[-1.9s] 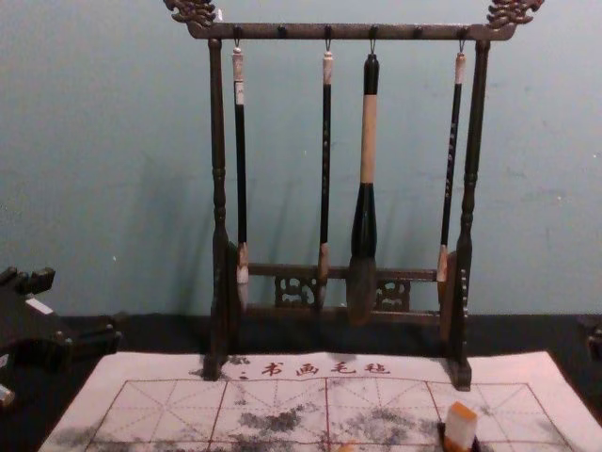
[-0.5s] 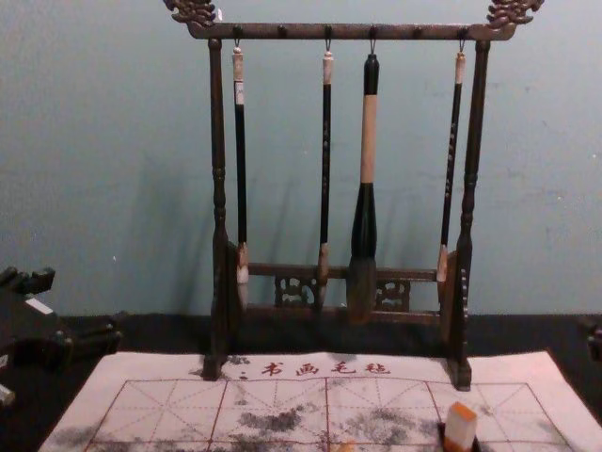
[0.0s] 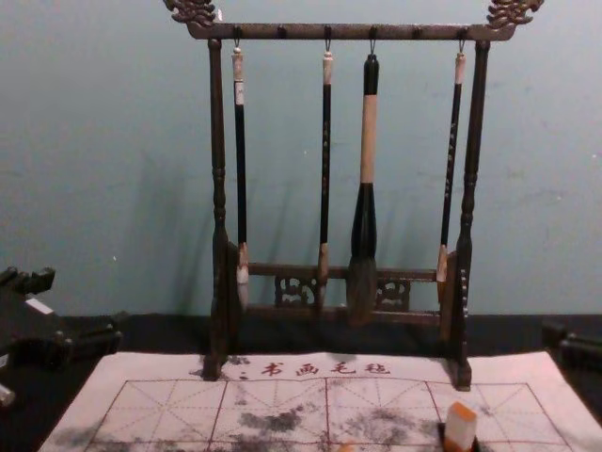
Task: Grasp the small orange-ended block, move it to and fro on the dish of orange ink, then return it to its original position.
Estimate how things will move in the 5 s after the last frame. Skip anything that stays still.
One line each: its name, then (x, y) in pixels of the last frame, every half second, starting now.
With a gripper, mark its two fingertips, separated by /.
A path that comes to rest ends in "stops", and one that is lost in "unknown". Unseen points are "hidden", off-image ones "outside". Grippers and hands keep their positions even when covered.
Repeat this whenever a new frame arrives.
small orange-ended block: (459, 436) (459, 436) (459, 436) (459, 436) (459, 436) (459, 436) (459, 436) (459, 438) (461, 423) (467, 381) (461, 353)
robot's right gripper: (545, 330)/outside (501, 423)/(554, 361) outside/(530, 395) outside/(503, 393) outside/(488, 397) outside/(483, 397) outside/(478, 401) (444, 438)/(466, 414) (455, 431)/(463, 422) (462, 388)/(471, 380) (469, 309)/(478, 303)

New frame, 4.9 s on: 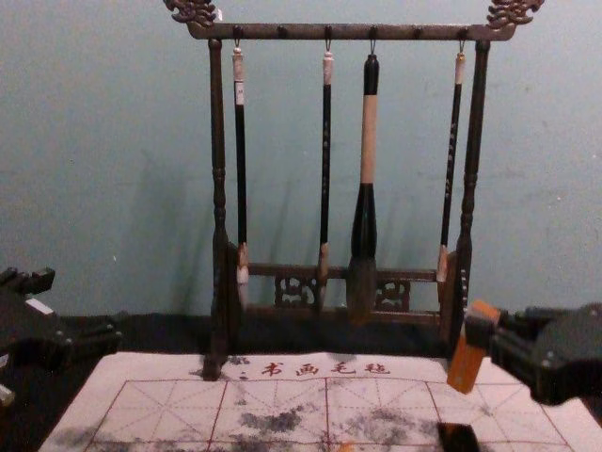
small orange-ended block: (472, 347) (414, 377) (357, 407) (334, 428) (328, 431) (341, 427) (360, 429) (367, 439) (362, 445) (345, 448) (328, 448)
robot's right gripper: (474, 322)/(482, 315) (407, 326)/(415, 319) (349, 384)/(356, 376) (329, 412)/(336, 404) (321, 415)/(329, 407) (338, 409)/(346, 402) (360, 411)/(368, 404) (365, 428)/(373, 420) (359, 436)/(367, 428) (342, 442)/(350, 434) (323, 448)/(332, 439)

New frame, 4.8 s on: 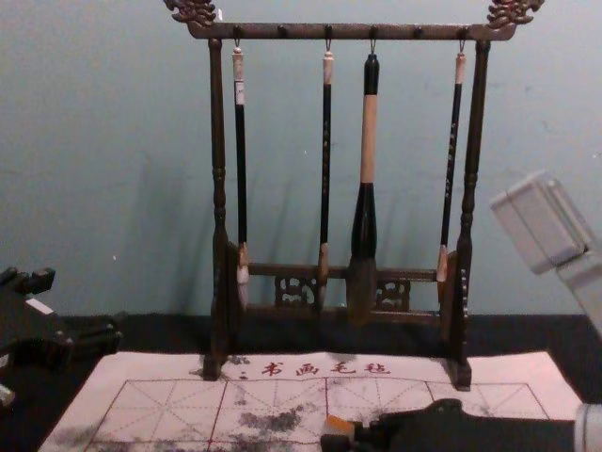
small orange-ended block: (335, 448) (319, 449) (303, 449) (300, 441) (322, 434) (343, 429) (358, 432) (363, 441) (348, 445) (322, 448) (306, 447)
robot's right gripper: (330, 444)/(339, 435) (315, 450)/(324, 442) (298, 448)/(307, 439) (297, 431)/(306, 424) (322, 420)/(331, 413) (346, 411)/(355, 404) (358, 416)/(366, 410) (364, 432)/(373, 425) (346, 450)/(355, 443) outside/(324, 449) (298, 446)/(307, 439)

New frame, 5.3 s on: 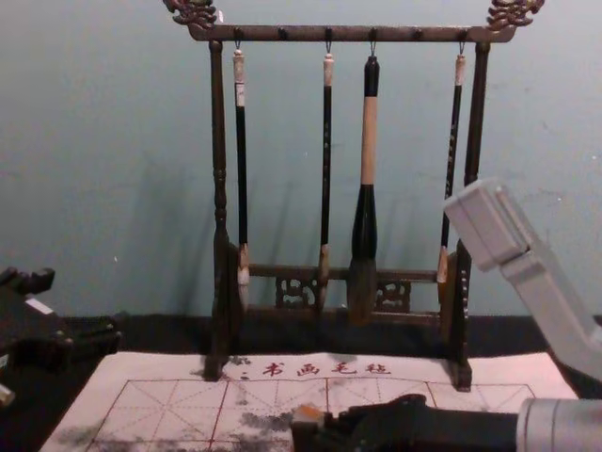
small orange-ended block: (304, 442) (325, 434) (339, 430) (352, 427) (364, 434) (363, 443) (340, 450) (317, 449) (311, 443) (324, 423) (350, 393)
robot's right gripper: (305, 433)/(314, 427) (324, 419)/(333, 413) (339, 410)/(347, 403) (351, 409)/(360, 403) (366, 423)/(375, 416) (363, 438)/(371, 431) outside/(345, 445) (309, 450)/(318, 442) (305, 431)/(314, 424) (320, 415)/(329, 408) (335, 406)/(343, 400)

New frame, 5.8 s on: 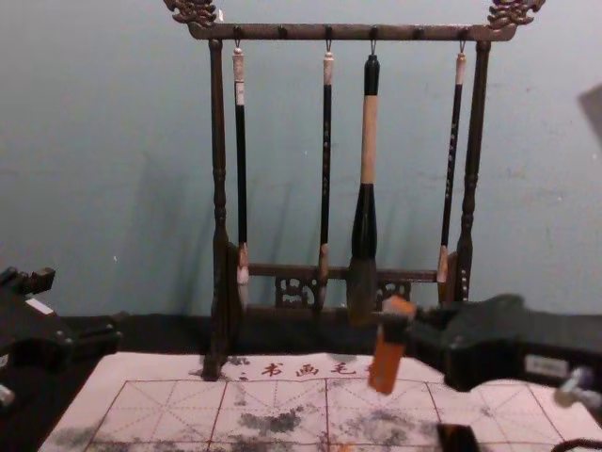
small orange-ended block: (390, 346) (417, 364) (443, 382) (469, 400) (467, 414) (464, 426) (466, 431) (472, 433) (478, 439) stops
robot's right gripper: (397, 319)/(405, 313) (462, 319)/(471, 313) (465, 365)/(474, 358) (470, 376)/(479, 369) (466, 394)/(475, 387) (462, 411)/(472, 405) (464, 416)/(474, 410) (449, 421)/(480, 401) (434, 431)/(494, 392) (432, 396)/(497, 355) (510, 319)/(585, 287)

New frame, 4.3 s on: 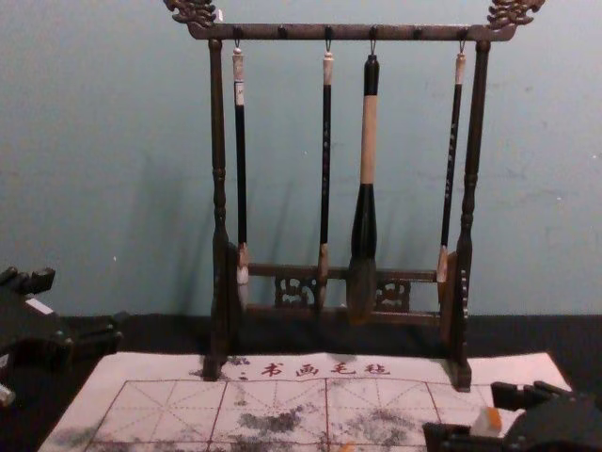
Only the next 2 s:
robot's right gripper: (433, 433)/(497, 391) (470, 320)/(540, 287) (527, 364)/outside stops

